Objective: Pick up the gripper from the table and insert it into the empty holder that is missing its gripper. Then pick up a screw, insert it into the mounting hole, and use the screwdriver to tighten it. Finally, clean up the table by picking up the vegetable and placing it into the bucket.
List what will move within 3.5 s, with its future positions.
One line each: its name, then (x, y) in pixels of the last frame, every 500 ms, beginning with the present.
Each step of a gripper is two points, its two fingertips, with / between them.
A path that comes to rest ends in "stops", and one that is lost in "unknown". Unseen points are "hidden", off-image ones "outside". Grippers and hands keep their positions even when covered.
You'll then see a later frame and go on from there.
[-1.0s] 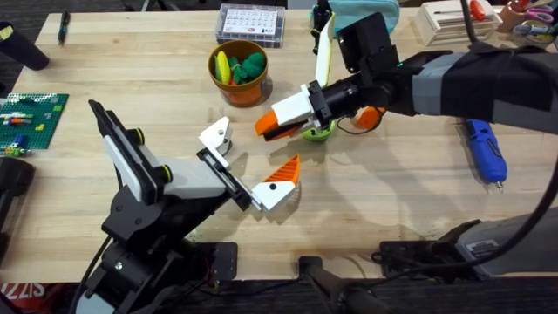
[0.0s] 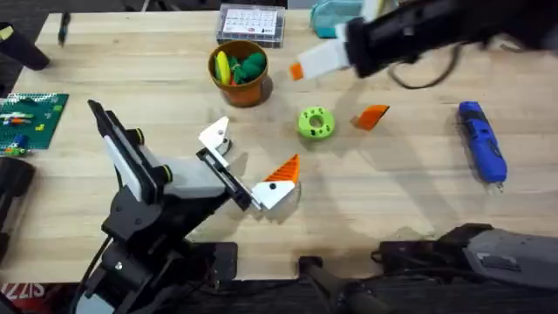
right gripper: (295, 79)/(291, 71) (377, 110)/(371, 99) (368, 129)/(359, 120) stops

